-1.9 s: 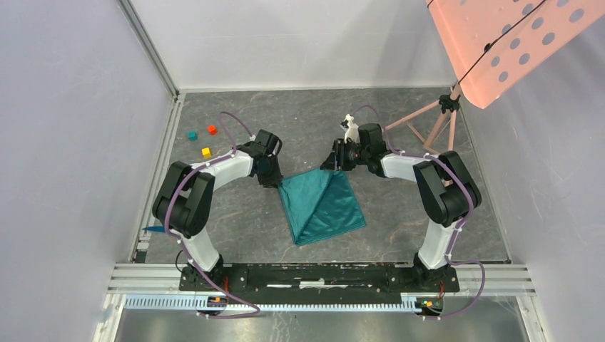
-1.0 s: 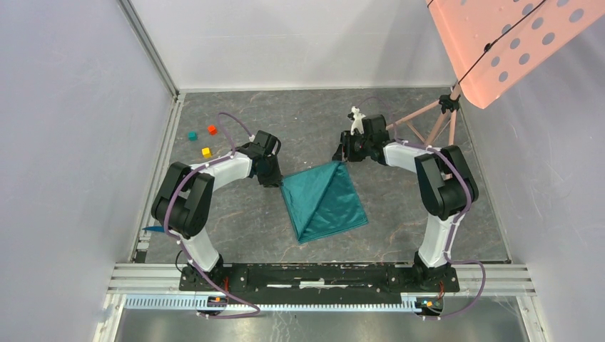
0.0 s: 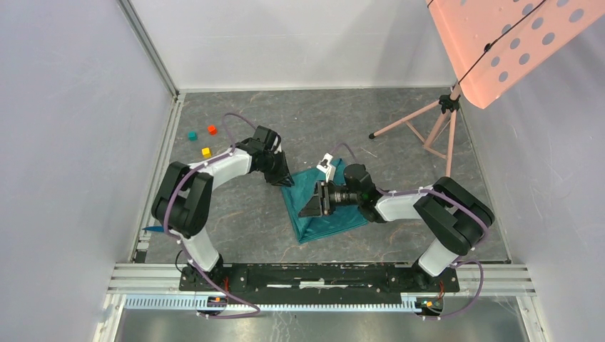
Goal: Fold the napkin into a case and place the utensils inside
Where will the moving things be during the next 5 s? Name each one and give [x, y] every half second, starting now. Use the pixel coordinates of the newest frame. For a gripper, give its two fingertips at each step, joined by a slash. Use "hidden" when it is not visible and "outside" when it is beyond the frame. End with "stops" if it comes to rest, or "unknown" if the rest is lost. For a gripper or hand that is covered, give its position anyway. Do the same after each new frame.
teal cloth napkin: [323, 201] [323, 200] [323, 199] [323, 199] [323, 198] [322, 198] [321, 196] [326, 193] [329, 192] [330, 192] [298, 203]
robot's left gripper: [291, 184]/[293, 183] [286, 183]/[287, 183] [286, 182]/[287, 181] [286, 181]/[287, 180] [272, 162]/[282, 158] [231, 171]/[244, 165] [229, 178]/[242, 171] [244, 187]/[256, 178] [279, 206]/[288, 192] [287, 196]/[293, 185] [291, 189]/[292, 188]
robot's right gripper: [299, 214]/[302, 214] [297, 228]/[299, 227] [294, 233]/[297, 232] [296, 237]/[300, 235] [291, 232]/[300, 224] [294, 237]/[301, 231] [294, 234]/[299, 228] [308, 226]/[308, 226] [312, 224]/[312, 224] [312, 217]/[312, 217] [312, 219]/[312, 219]

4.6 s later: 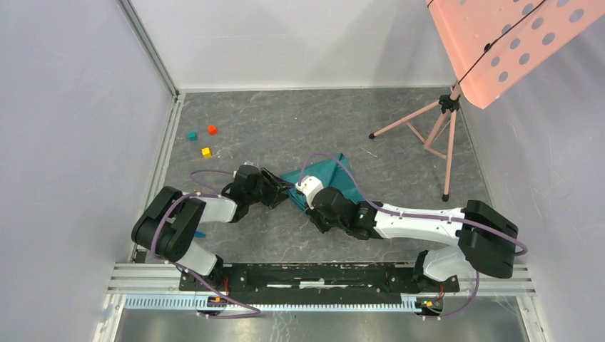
teal cloth napkin: [331, 192] [286, 207] [241, 222] [237, 226] [263, 221] [285, 216] [289, 216] [301, 214] stops
robot's left gripper: [288, 194]/[293, 185] [289, 188]/[289, 188] [228, 183]/[228, 183] [260, 181]/[260, 181] [291, 173]/[299, 172] [276, 167]/[294, 164] [262, 206]/[279, 201] [263, 200]/[280, 194] [257, 199]/[272, 193] [255, 206]/[269, 200] [260, 204]/[275, 197]
robot's right gripper: [312, 217]/[312, 217] [311, 220]/[311, 220] [247, 240]/[247, 240] [285, 223]/[285, 223] [324, 227]/[325, 226] [328, 225]/[336, 218] [333, 220]/[335, 218] [346, 214]/[355, 209] [302, 182]/[306, 180] stops

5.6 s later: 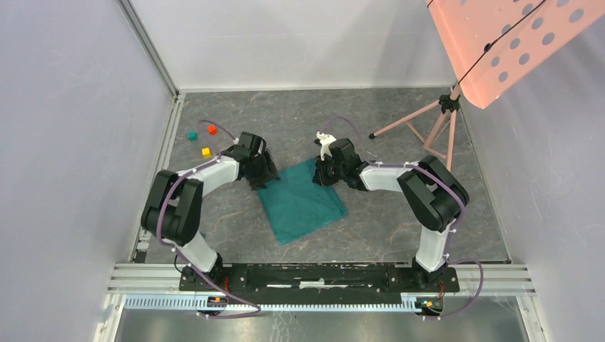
teal cloth napkin: [301, 201] [296, 188] [295, 188] [294, 188] [293, 189] [293, 188] [298, 186] [301, 187] [304, 190] [309, 195] [310, 195]
robot's left gripper: [265, 186]/[279, 179] [262, 172]/[277, 165] [222, 158]/[243, 148] [186, 183]/[208, 173] [188, 188]/[210, 178] [197, 187]/[219, 177] [247, 196]/[264, 178] [263, 194]/[273, 178] [260, 188]/[260, 188] [268, 187]/[268, 187] [273, 180]/[273, 180]
robot's right gripper: [315, 179]/[316, 178] [317, 158]/[320, 156] [283, 193]/[300, 183] [264, 221]/[278, 212] [269, 223]/[278, 217] [276, 217]/[276, 217] [289, 219]/[289, 219] [294, 218]/[294, 218] [294, 226]/[294, 226] [305, 235]/[305, 235] [308, 231]/[316, 218]

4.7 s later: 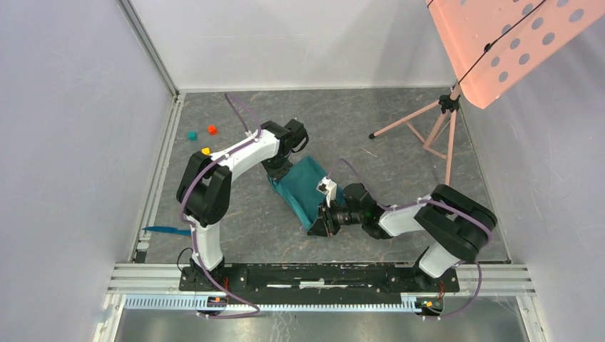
robot's left gripper: [276, 180]/[276, 180] [273, 183]/[273, 183] [276, 185]/[276, 185] [274, 183]/[274, 183] [274, 184]/[274, 184] [278, 182]/[278, 182] [285, 181]/[287, 179] [286, 178]/[303, 168] [276, 176]/[284, 171] [285, 179]/[287, 177] [287, 178]/[289, 177]
robot's right gripper: [307, 233]/[309, 231] [301, 226]/[312, 211] [292, 219]/[304, 201] [276, 215]/[288, 198] [293, 210]/[296, 206] [299, 207]/[299, 207] [310, 210]/[310, 210] stops

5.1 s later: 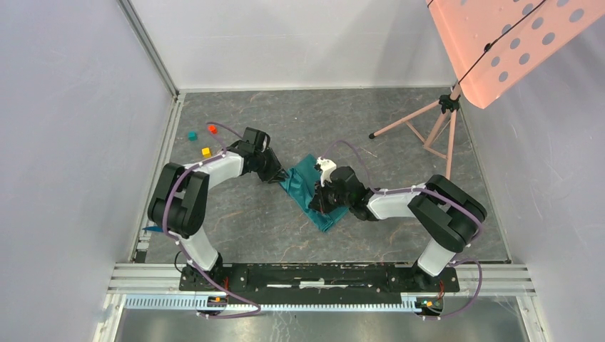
robot's left gripper: [286, 179]/[289, 177] [290, 175]/[292, 173] [290, 177]/[291, 176] [290, 177]/[291, 176] [290, 177]/[291, 176] [291, 177]/[292, 176] [290, 177]/[292, 175] [294, 169]/[297, 167] [295, 170]/[297, 168] [286, 160]/[299, 152] [271, 199]/[283, 193]
robot's right gripper: [310, 205]/[310, 205] [311, 205]/[311, 205] [311, 209]/[316, 205] [326, 207]/[327, 207] [328, 207]/[336, 201] [340, 213]/[344, 210] [321, 206]/[326, 201] [318, 212]/[319, 210] [329, 219]/[330, 218] [323, 201]/[327, 198] [339, 202]/[339, 202]

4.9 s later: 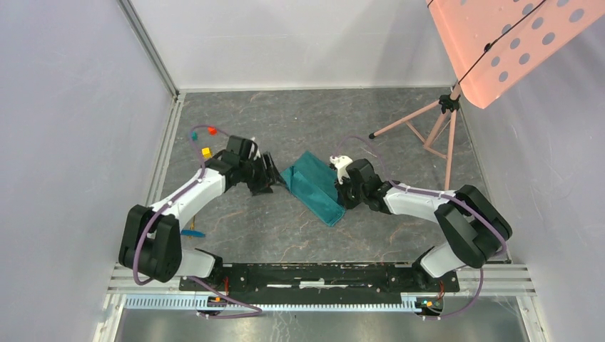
robot's left gripper: [273, 190]/[286, 184] [281, 191]/[287, 188] [265, 177]/[281, 170] [273, 205]/[289, 201] [281, 218]/[289, 214] [291, 223]/[296, 221] [287, 227]/[292, 225] [284, 227]/[288, 225] [282, 228]/[287, 226] [289, 218]/[295, 216] [303, 200]/[306, 198]
robot's right gripper: [338, 201]/[338, 201] [329, 216]/[329, 216] [319, 195]/[331, 188] [329, 210]/[340, 204] [311, 204]/[317, 203] [307, 218]/[316, 214] [304, 228]/[314, 224] [308, 225]/[313, 224] [317, 221]/[317, 221] [325, 220]/[325, 220] [326, 219]/[326, 219]

